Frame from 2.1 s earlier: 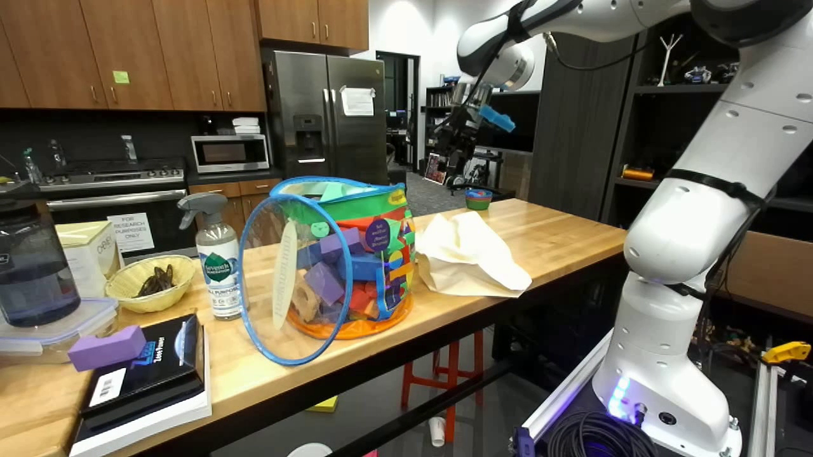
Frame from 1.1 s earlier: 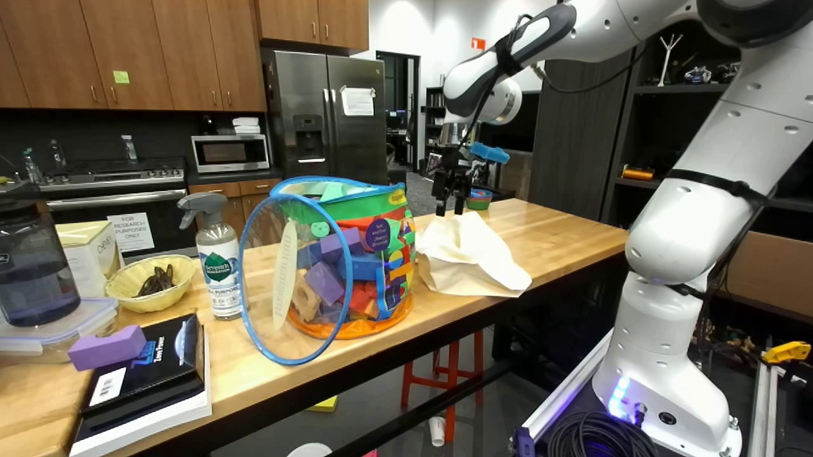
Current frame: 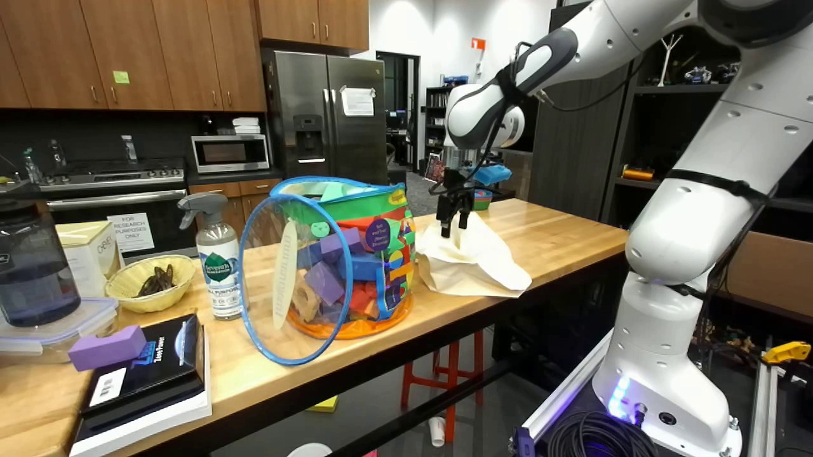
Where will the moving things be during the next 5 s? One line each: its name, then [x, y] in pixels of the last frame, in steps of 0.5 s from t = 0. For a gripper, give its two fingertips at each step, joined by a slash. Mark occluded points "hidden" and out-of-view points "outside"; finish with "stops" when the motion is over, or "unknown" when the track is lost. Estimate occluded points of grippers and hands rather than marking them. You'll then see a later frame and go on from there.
gripper: [462, 230]/[446, 237] [454, 234]/[444, 240] [442, 206]/[440, 207] [442, 185]/[439, 187] [443, 184]/[438, 187] [443, 184]/[438, 187] [443, 184]/[438, 187] [443, 184]/[438, 187] [443, 184]/[438, 187] [441, 185]/[432, 191] [443, 197]/[428, 204]

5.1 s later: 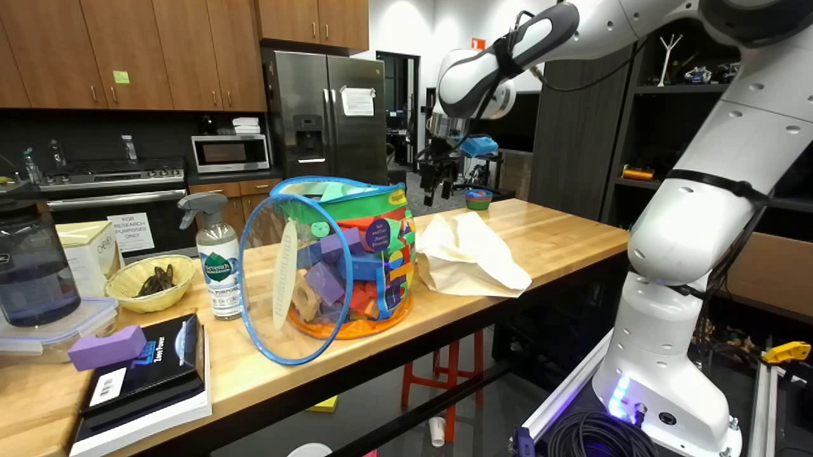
cream cloth tote bag: [467, 258] [467, 258] [467, 259] [467, 259] [467, 260] [458, 248] [446, 222] [457, 199] [489, 194] [514, 205] [521, 222]
gripper: [444, 199]/[428, 206] [453, 218]/[438, 227] [461, 228]/[447, 240] [460, 239]/[448, 249] [455, 246]/[453, 249] [449, 228]/[449, 229] [448, 180]/[447, 181] [468, 160]/[467, 160] [497, 151]/[496, 151] [520, 163]/[520, 163] [525, 185]/[525, 185]

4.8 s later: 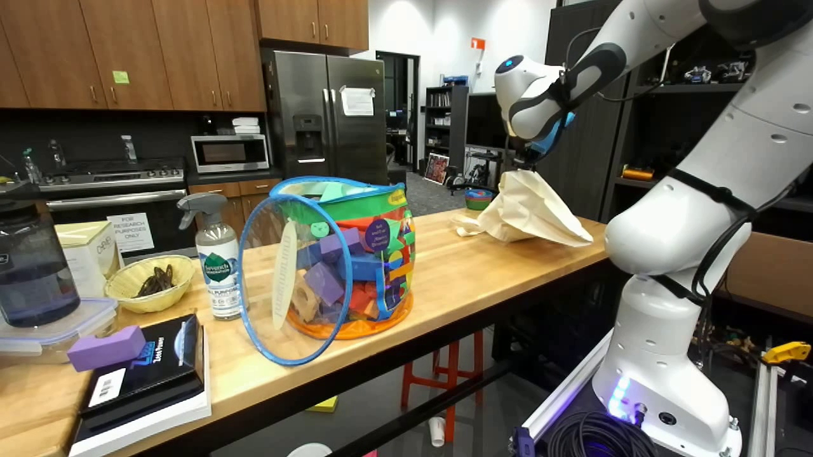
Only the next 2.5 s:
cream cloth tote bag: [528, 212] [510, 237] [483, 250] [460, 243] [444, 234] [433, 228]
gripper: [533, 174]/[532, 174] [506, 200]/[506, 201] [473, 213]/[472, 213] [453, 204]/[453, 204] [428, 193]/[428, 193] [417, 189]/[417, 189]

